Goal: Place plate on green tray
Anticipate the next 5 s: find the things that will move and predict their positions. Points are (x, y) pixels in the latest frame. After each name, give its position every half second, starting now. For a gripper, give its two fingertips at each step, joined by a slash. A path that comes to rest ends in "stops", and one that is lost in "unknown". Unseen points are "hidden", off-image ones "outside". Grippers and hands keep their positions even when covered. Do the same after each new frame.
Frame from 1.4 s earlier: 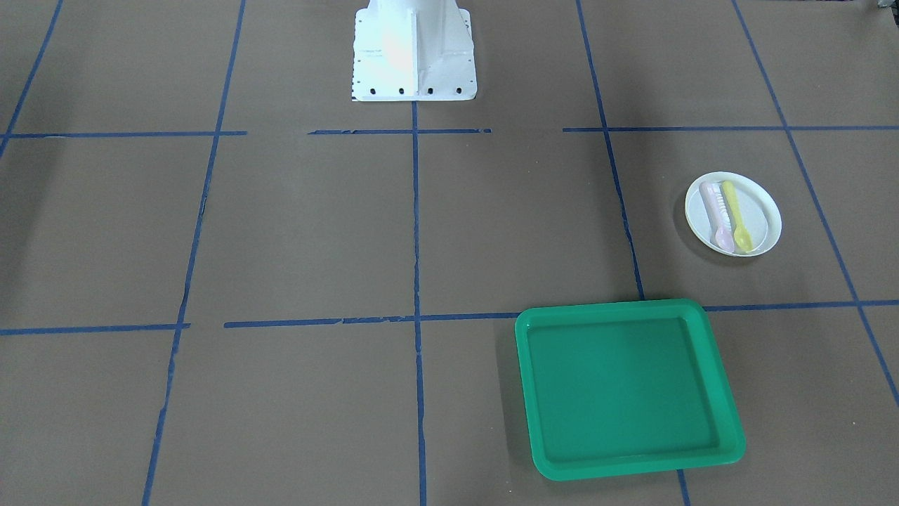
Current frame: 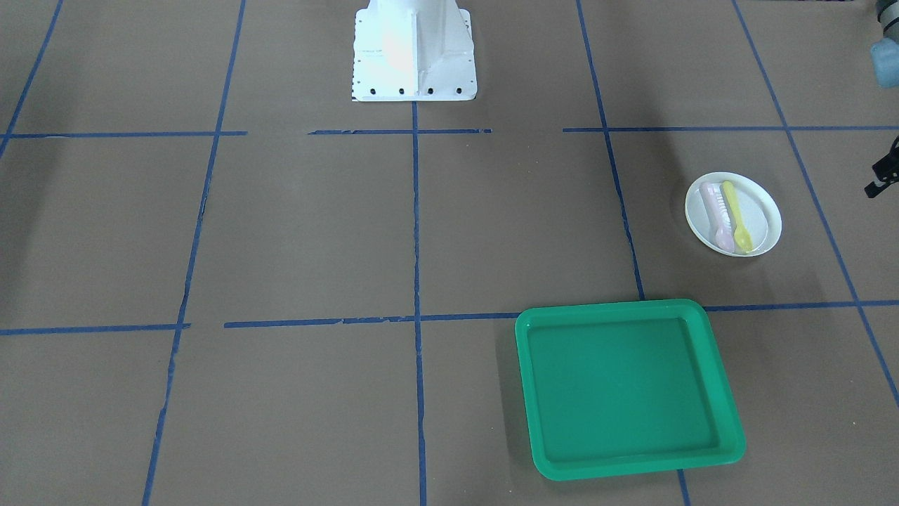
white plate: (733, 214) (733, 214) (732, 214) (731, 214) (731, 212) (734, 208) (723, 246) (706, 306) (684, 345) (655, 357) (626, 369)
yellow plastic spoon: (736, 216) (736, 216) (736, 216) (735, 216) (736, 215) (738, 211) (728, 249) (711, 309) (688, 348) (659, 359) (629, 371)
pink plastic spoon: (718, 218) (718, 218) (717, 218) (716, 218) (715, 217) (716, 213) (705, 252) (688, 312) (666, 352) (637, 364) (608, 376)
black robot gripper: (867, 190)/(870, 197) (817, 202)/(819, 211) (796, 207)/(798, 214) (779, 210)/(781, 216) (770, 210)/(772, 216) (776, 203)/(778, 209) (769, 239)/(771, 245) (755, 296)/(758, 303) (735, 334)/(737, 341) (705, 345)/(707, 352) (675, 357)/(676, 364)

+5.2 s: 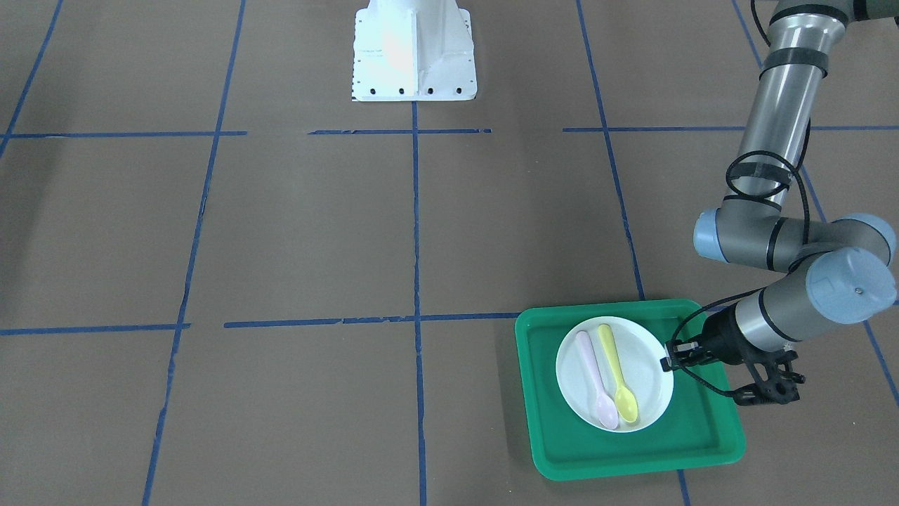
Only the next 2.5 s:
black robot gripper: (663, 361)/(664, 368) (742, 314)/(745, 323) (819, 268)/(823, 278) outside outside outside

